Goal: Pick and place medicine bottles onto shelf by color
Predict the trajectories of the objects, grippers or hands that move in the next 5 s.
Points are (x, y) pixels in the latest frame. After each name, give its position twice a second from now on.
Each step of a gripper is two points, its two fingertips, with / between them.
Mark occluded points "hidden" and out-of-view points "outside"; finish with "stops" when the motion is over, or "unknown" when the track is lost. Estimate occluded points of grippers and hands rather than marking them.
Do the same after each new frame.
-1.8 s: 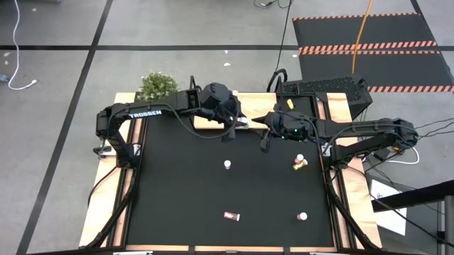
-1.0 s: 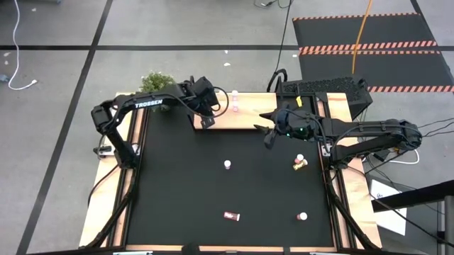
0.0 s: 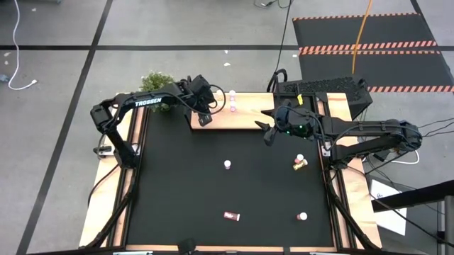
left gripper: (206, 113)/(202, 107) (207, 114)/(201, 106) (209, 115)/(199, 104) (217, 111)/(209, 100) (233, 126)/(233, 112) (240, 156)/(244, 140) (219, 169)/(223, 154) (209, 181)/(216, 167) (210, 184)/(217, 170) (213, 185)/(219, 171) (232, 175)/(235, 160)
right gripper: (254, 121)/(260, 112) (254, 122)/(260, 112) (253, 124)/(259, 113) (256, 131)/(260, 121) (270, 154)/(273, 144) (284, 175)/(288, 166) (313, 202)/(310, 190) (317, 216)/(311, 205) (313, 219)/(306, 207) (306, 220)/(299, 210) (302, 219)/(298, 212)

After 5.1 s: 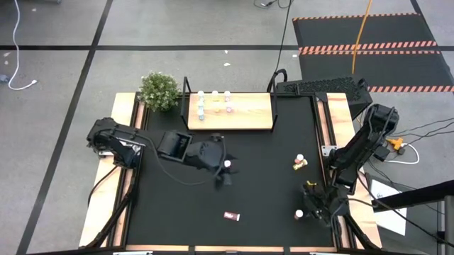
red bottle with white cap: (298, 215) (276, 193) (259, 167) (258, 140) (257, 123) stops
left gripper: (236, 173)/(238, 158) (267, 177)/(269, 164) (258, 137)/(257, 124) (257, 131)/(255, 118) (257, 128)/(253, 115) stops
right gripper: (302, 218)/(297, 212) (278, 198)/(275, 192) (260, 172)/(258, 166) (257, 145)/(257, 138) (255, 128)/(257, 122) stops

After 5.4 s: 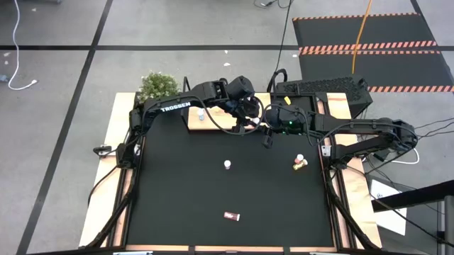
red bottle with white cap: (255, 123) (254, 115) (250, 90) (247, 76) (247, 84) (246, 89) (244, 94) (243, 96) (243, 97) (243, 97) hidden
left gripper: (255, 125)/(253, 118) (255, 118)/(252, 110) (251, 91)/(248, 85) (248, 76)/(244, 71) (248, 84)/(244, 78) (247, 89)/(243, 83) (246, 94)/(242, 88) (245, 96)/(241, 90) (246, 97)/(241, 91) (247, 95)/(239, 86) (256, 114)/(251, 101)
right gripper: (254, 129)/(256, 120) (255, 130)/(259, 118) (265, 132)/(267, 121) (275, 118)/(279, 106) (275, 117)/(279, 106) (275, 116)/(280, 105) (275, 115)/(281, 103) (275, 114)/(281, 103) (275, 114)/(281, 103) (276, 114)/(282, 103) (283, 138)/(288, 128)

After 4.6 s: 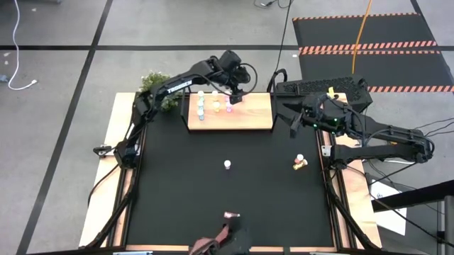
red bottle with white cap: (232, 216) (232, 216) (232, 216) (232, 216) (232, 216) (232, 216) (232, 216) hidden hidden hidden (274, 151)
left gripper: (247, 95)/(238, 84) (258, 118)/(255, 106) (258, 164)/(259, 149) (261, 164)/(261, 149) (256, 150)/(255, 136) (238, 154)/(239, 141) (227, 207)/(233, 195) (228, 217)/(233, 206) (234, 218)/(239, 208) (244, 212)/(247, 205) (262, 177)/(264, 170)
right gripper: (277, 114)/(282, 103) (285, 145)/(289, 134) (294, 169)/(294, 157) (300, 174)/(297, 164) (296, 177)/(294, 167) (290, 189)/(289, 179) (279, 198)/(276, 188) (274, 208)/(272, 198) (272, 210)/(271, 201) (273, 208)/(273, 198) (275, 191)/(276, 180)

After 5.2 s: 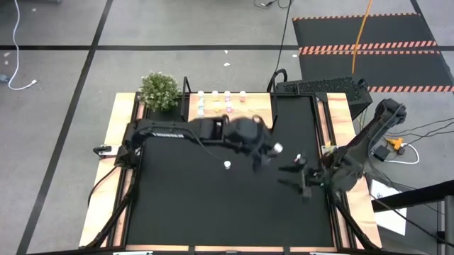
red bottle with white cap: (274, 151) (291, 136) (292, 133) (292, 137) (283, 140) (278, 145) (275, 147) (275, 149) (275, 152) (275, 152) (269, 142)
left gripper: (272, 155)/(273, 148) (292, 142)/(292, 135) (292, 139)/(293, 132) (292, 143)/(293, 137) (282, 146)/(284, 133) (273, 151)/(274, 136) (269, 153)/(270, 138) (272, 154)/(272, 140) (273, 155)/(273, 144) (274, 154)/(274, 147) (269, 143)/(268, 136)
right gripper: (277, 180)/(278, 169) (287, 152)/(293, 140) (286, 145)/(293, 135) (286, 146)/(292, 139) (278, 148)/(282, 142) (275, 151)/(278, 145) (274, 153)/(277, 147) (274, 154)/(276, 148) stops

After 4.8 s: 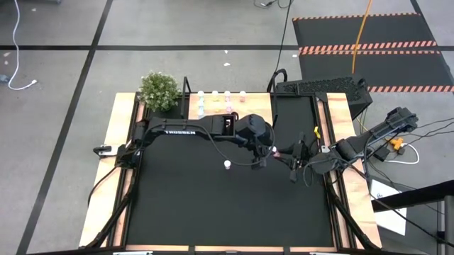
red bottle with white cap: (275, 152) (262, 126) hidden hidden hidden hidden hidden hidden hidden (244, 109) (244, 109)
left gripper: (274, 154)/(274, 147) (262, 127)/(260, 120) (247, 103)/(243, 98) (246, 106)/(243, 101) (246, 109)/(243, 103) (246, 110)/(243, 104) (247, 111)/(242, 103) (247, 111)/(241, 101) (245, 110)/(240, 99) (238, 108)/(232, 96) (222, 103)/(214, 91)
right gripper: (273, 157)/(275, 150) (275, 157)/(279, 146) (276, 155)/(280, 144) (276, 152)/(281, 141) (275, 150)/(281, 140) (276, 150)/(281, 140) (276, 150)/(281, 140) (276, 153)/(281, 142) (278, 159)/(283, 149) (275, 163)/(279, 154) (249, 163)/(251, 152)

